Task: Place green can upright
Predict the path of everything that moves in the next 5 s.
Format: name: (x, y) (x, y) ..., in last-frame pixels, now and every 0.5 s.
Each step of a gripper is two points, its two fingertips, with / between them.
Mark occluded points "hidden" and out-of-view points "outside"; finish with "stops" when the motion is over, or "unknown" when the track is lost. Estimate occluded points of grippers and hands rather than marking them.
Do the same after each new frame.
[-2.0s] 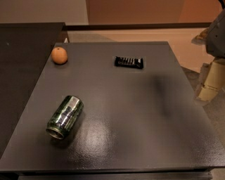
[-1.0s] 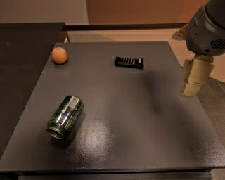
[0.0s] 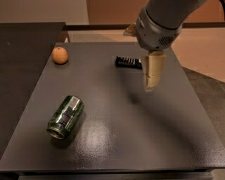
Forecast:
robot gripper: (124, 33)/(148, 90) (96, 37)/(134, 89) (73, 51)/(126, 95) (58, 71)/(118, 106) (49, 84)/(112, 112) (44, 93)/(105, 116) (38, 102)/(98, 120) (37, 104)/(96, 126) (38, 109)/(91, 130) (42, 115)/(84, 132) (49, 120)/(74, 131)

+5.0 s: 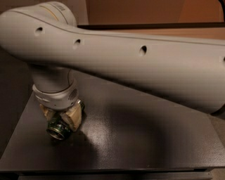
green can: (66, 119) (63, 110) (64, 94) (68, 80) (73, 73) (77, 71) (79, 72) (81, 74) (85, 75) (89, 76) (93, 77)
robot gripper: (49, 120)/(74, 131) (47, 110)/(71, 122) (50, 90)/(69, 105) (56, 72)/(69, 90) (63, 65)/(71, 83) (70, 62)/(72, 80) (74, 62)/(73, 80) (78, 62)/(75, 80) (83, 63)/(79, 81) (88, 64)/(83, 81) (93, 65)/(87, 81)

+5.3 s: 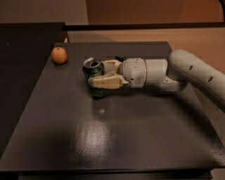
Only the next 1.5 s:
green can: (95, 78) (96, 80) (98, 81) (98, 83)
robot gripper: (96, 65)/(89, 82) (98, 63)/(92, 89) (100, 60)/(95, 96) (101, 58)/(97, 100)

